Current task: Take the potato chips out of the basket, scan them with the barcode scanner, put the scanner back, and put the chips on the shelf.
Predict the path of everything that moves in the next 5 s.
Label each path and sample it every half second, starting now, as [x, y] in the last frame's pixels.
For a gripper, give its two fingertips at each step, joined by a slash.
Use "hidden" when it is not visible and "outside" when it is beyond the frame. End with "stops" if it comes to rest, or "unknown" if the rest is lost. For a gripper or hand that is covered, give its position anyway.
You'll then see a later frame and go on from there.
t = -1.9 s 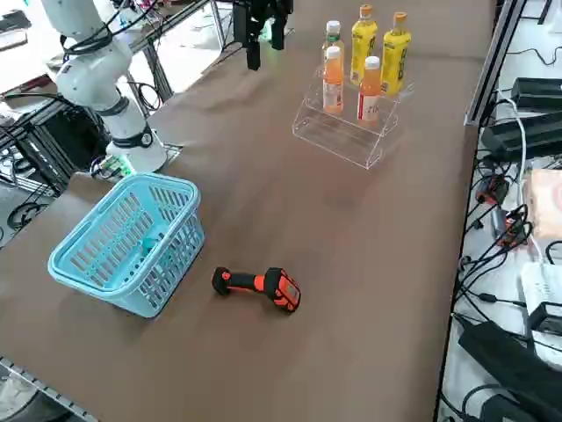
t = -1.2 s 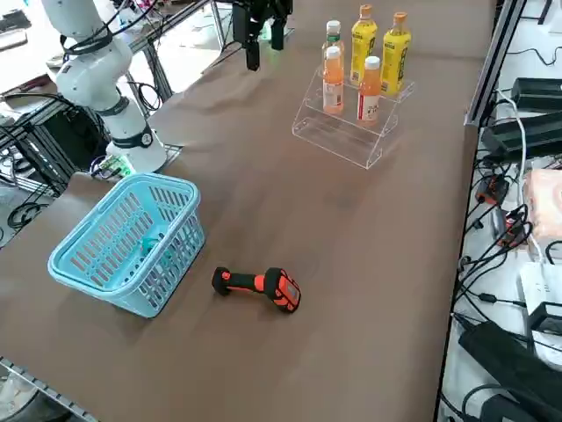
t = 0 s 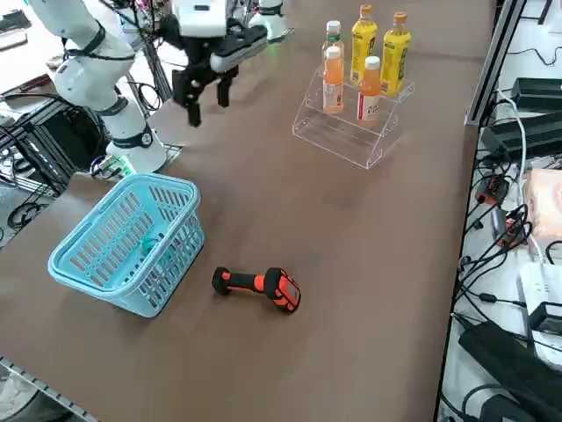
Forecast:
gripper: [196, 123]/[225, 104] [162, 154]/[190, 132] [135, 197]/[164, 172] [144, 223]/[171, 198] [140, 242]/[165, 216] [142, 245]/[167, 220] [141, 249]/[166, 224] [134, 252]/[159, 227] [135, 251]/[160, 226] [138, 256]/[162, 232] [139, 259]/[162, 235]

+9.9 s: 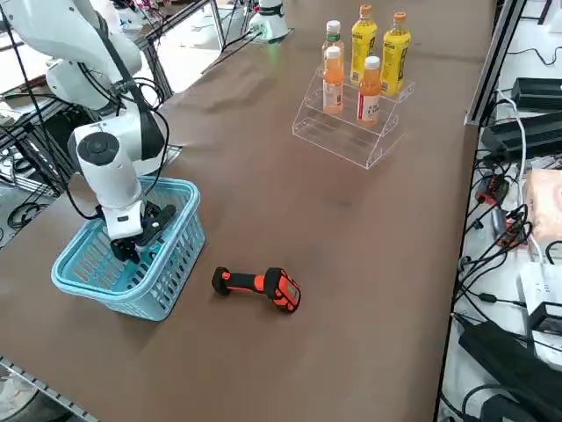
teal potato chips pack: [161, 255] [161, 255] [161, 255] [161, 255] [161, 255] [161, 256] [162, 253] [163, 249] [159, 238] [155, 228] [172, 202]
gripper: [134, 261]/[157, 237] [135, 263]/[157, 239] [136, 263]/[157, 240] [138, 262]/[156, 243] [139, 262]/[155, 244] [143, 259]/[152, 249] [144, 259]/[153, 249] [148, 254]/[157, 244] [146, 249]/[155, 239] [136, 233]/[145, 222] [123, 219]/[132, 207]

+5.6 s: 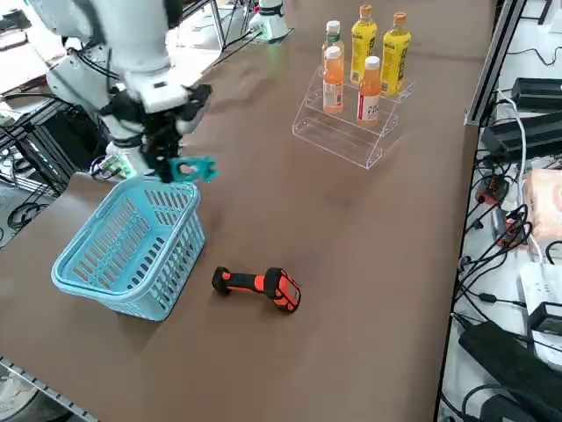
teal potato chips pack: [193, 169] [227, 163] [254, 163] [259, 177] [266, 183] [272, 184] [273, 187] stops
gripper: [168, 180]/[175, 169] [215, 160]/[221, 151] [235, 173]/[241, 163] [240, 187]/[246, 178] [247, 189]/[252, 180] [254, 189]/[259, 180] [255, 194]/[261, 185] [255, 195]/[262, 184] [253, 197]/[262, 183] [251, 200]/[264, 179] [258, 193]/[272, 171]

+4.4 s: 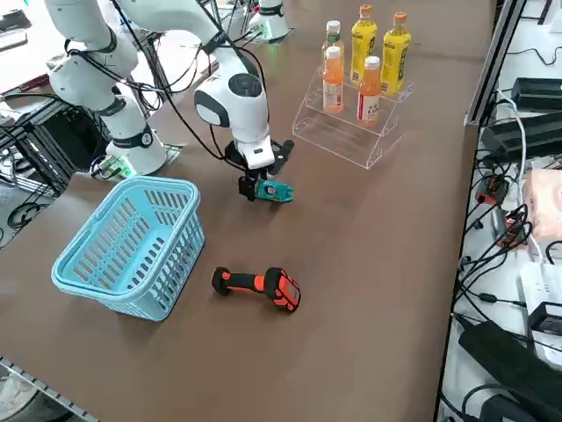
gripper: [251, 200]/[264, 179] [255, 197]/[269, 176] [264, 183]/[277, 160] [250, 220]/[262, 192] [226, 267]/[239, 235] [233, 295]/[244, 263] [234, 299]/[244, 267] [235, 305]/[245, 273] [236, 304]/[244, 279] [240, 296]/[242, 289] [243, 294]/[244, 289]

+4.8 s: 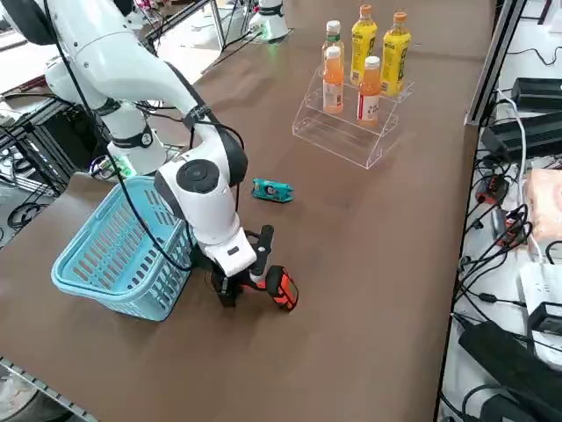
orange and black barcode scanner: [259, 284] [266, 271] [272, 258] [280, 222] [288, 178] [273, 165] [262, 156] [254, 150] [252, 146] stops
gripper: [240, 295]/[242, 290] [246, 293]/[247, 288] [251, 279]/[252, 273] [262, 238]/[263, 233] [267, 191]/[270, 187] [254, 174]/[256, 170] [245, 164]/[247, 160] [236, 160]/[239, 157] [230, 156]/[233, 153] [235, 150]/[238, 148] [235, 156]/[238, 154]

